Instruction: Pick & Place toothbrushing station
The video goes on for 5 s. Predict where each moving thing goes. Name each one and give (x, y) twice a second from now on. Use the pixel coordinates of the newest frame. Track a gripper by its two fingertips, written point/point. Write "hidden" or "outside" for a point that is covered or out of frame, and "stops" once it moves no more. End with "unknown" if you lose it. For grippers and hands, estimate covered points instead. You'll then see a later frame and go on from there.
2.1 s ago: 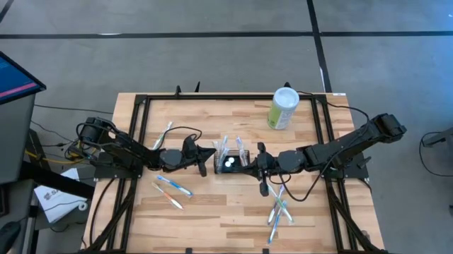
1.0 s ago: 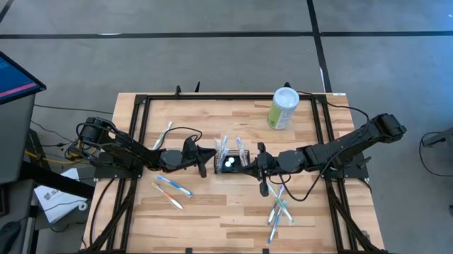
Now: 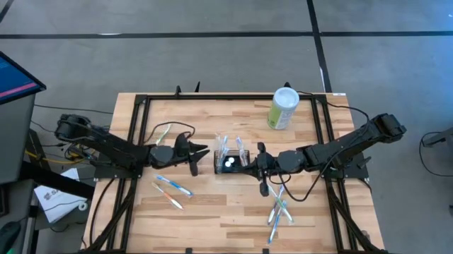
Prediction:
light green and white toothbrush: (162, 137) hidden hidden (162, 137) (162, 137) (163, 138) (163, 139) (163, 139) (172, 134) (180, 132) (188, 136)
robot's left gripper: (208, 146)/(209, 150) (187, 137)/(190, 139) (176, 134)/(179, 136) (169, 134)/(172, 135) (164, 129)/(168, 131) (162, 132)/(167, 134) (164, 134)/(165, 135) (167, 133)/(167, 133) (173, 130)/(173, 130) (183, 127)/(183, 127) (190, 130)/(190, 130)

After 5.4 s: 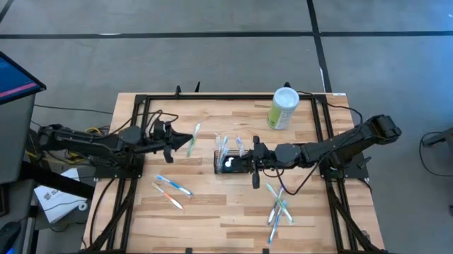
light green and white toothbrush: (193, 140) (202, 147) (205, 154) (209, 158) (219, 161) (225, 161) (226, 161) (228, 162) (239, 160) (246, 155) (248, 154)
robot's left gripper: (193, 136)/(193, 136) (202, 145)/(202, 145) (205, 151)/(205, 151) (206, 156)/(206, 156) (219, 160)/(219, 160) (226, 163)/(226, 163) (226, 164)/(226, 164) (226, 163)/(226, 164) (217, 164)/(217, 165) stops
robot's right gripper: (231, 161)/(231, 161) (231, 161)/(231, 161) (230, 162)/(230, 157) (230, 162)/(230, 157) (226, 164)/(226, 159) (226, 163)/(226, 158) (226, 162)/(226, 161) (227, 162)/(227, 162) (241, 158)/(241, 158) (248, 150)/(248, 150) (250, 148)/(250, 148)

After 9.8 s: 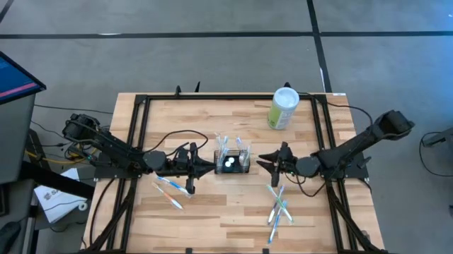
green and white toothbrush: (280, 203) (280, 203) (280, 203) (280, 203) (280, 203) (279, 202) (272, 198) (263, 193) (259, 181) (263, 168) (265, 154)
purple and white toothbrush: (276, 205) (276, 205) (276, 205) (276, 205) (276, 205) (276, 203) (272, 203) (267, 202) stops
robot's right gripper: (257, 161)/(258, 156) (262, 180)/(264, 176) (268, 188)/(271, 184) (270, 189)/(273, 185) (270, 190)/(273, 187) (269, 191)/(269, 190) (264, 190)/(264, 190) (252, 183)/(252, 183) (253, 175)/(253, 175) (257, 157)/(257, 157) (264, 144)/(264, 144)

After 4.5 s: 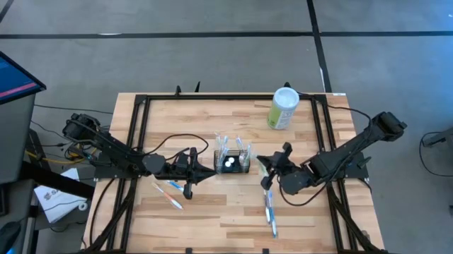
green and white toothbrush: (263, 168) (265, 154) (261, 146) (258, 142) (255, 142) (249, 144) (243, 147) (250, 150) (246, 153) stops
robot's right gripper: (257, 157)/(257, 157) (264, 144)/(264, 144) (263, 138)/(263, 138) (259, 133)/(259, 133) (257, 132)/(257, 132) (249, 134)/(249, 134) (244, 138)/(244, 138) (255, 141)/(255, 141) (250, 146)/(250, 146) stops

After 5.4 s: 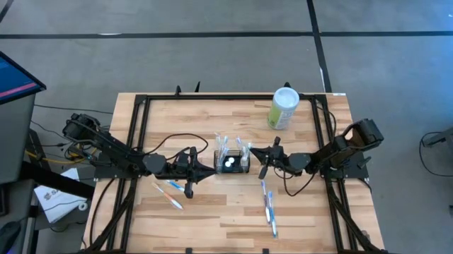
robot's right gripper: (250, 149)/(250, 149) (250, 149)/(250, 149) (249, 151)/(251, 147) (250, 146)/(252, 142) (258, 150)/(261, 147) (263, 172)/(264, 169) (265, 187)/(266, 184) (265, 187)/(268, 183) (264, 187)/(267, 182) (263, 188)/(266, 184) (263, 186)/(263, 186)

